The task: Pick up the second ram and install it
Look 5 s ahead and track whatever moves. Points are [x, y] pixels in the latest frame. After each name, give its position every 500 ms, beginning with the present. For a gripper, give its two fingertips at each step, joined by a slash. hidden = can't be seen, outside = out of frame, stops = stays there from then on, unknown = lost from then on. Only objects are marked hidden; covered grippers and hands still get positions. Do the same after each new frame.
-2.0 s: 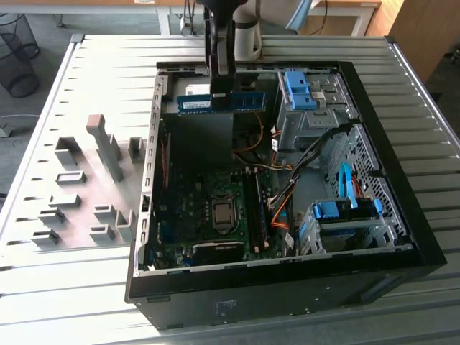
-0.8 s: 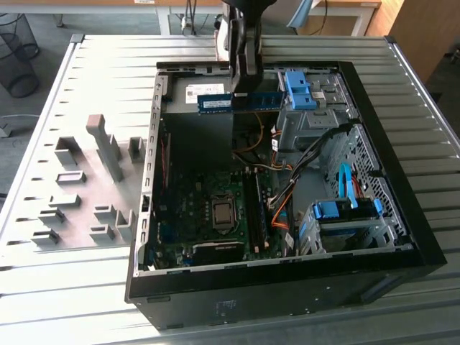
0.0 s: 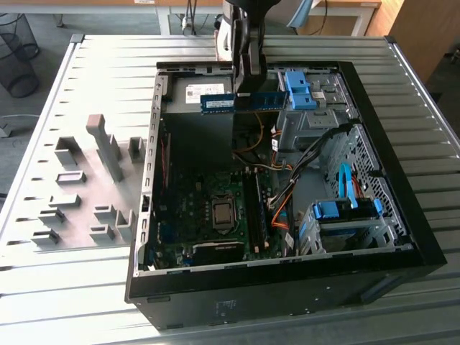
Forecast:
blue RAM stick: [244, 102] [245, 103] [245, 103] [245, 103] [245, 105] [244, 106] [244, 107] [244, 108] [244, 109] stops

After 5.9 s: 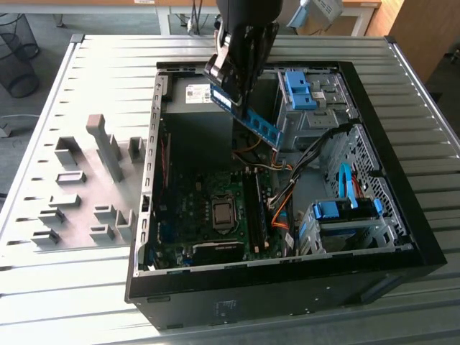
blue RAM stick: [244, 116] [244, 118] [244, 120] [244, 121] [243, 123] [243, 125] [242, 126] stops
black robot gripper: [238, 119]/[242, 114] [238, 120]/[242, 116] [238, 122]/[242, 118] [238, 123]/[243, 119] [238, 124]/[243, 121] [238, 125]/[243, 123] stops

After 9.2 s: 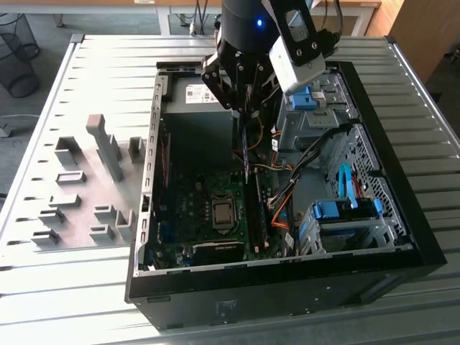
blue RAM stick: [244, 135] [244, 135] [245, 136] [245, 137] [245, 139] [246, 140] [246, 142] [245, 143] [245, 144] stops
black robot gripper: [241, 133]/[247, 133] [241, 133]/[247, 133] [242, 134]/[247, 134] [242, 135]/[248, 135] [243, 137]/[248, 137] [243, 138]/[249, 138] [243, 139]/[248, 139] [242, 141]/[248, 141] [242, 142]/[248, 142] stops

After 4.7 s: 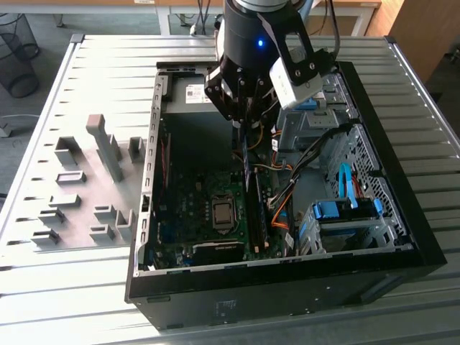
blue RAM stick: [245, 146] [245, 147] [245, 148] [246, 149] [246, 149] [247, 150] [248, 151] [248, 152] stops
black robot gripper: [242, 144]/[248, 144] [242, 145]/[248, 145] [242, 146]/[248, 146] [243, 147]/[249, 147] [244, 147]/[249, 147] [244, 149]/[250, 148] [245, 150]/[251, 149] [245, 151]/[251, 150] stops

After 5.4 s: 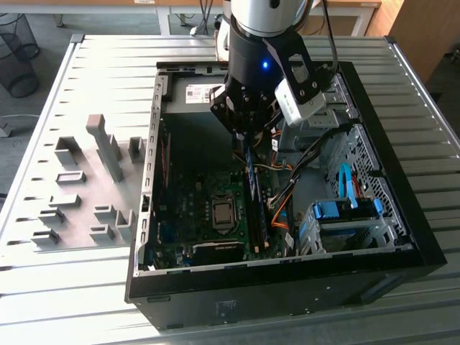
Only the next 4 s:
blue RAM stick: [249, 156] [248, 157] [248, 158] [248, 158] [248, 159] [249, 162] [250, 166] [251, 170] [252, 174]
black robot gripper: [245, 155]/[251, 154] [245, 155]/[251, 155] [245, 156]/[251, 156] [245, 157]/[251, 156] [245, 158]/[251, 157] [246, 161]/[252, 160] [247, 165]/[253, 164] [248, 169]/[254, 168] [249, 172]/[255, 172]

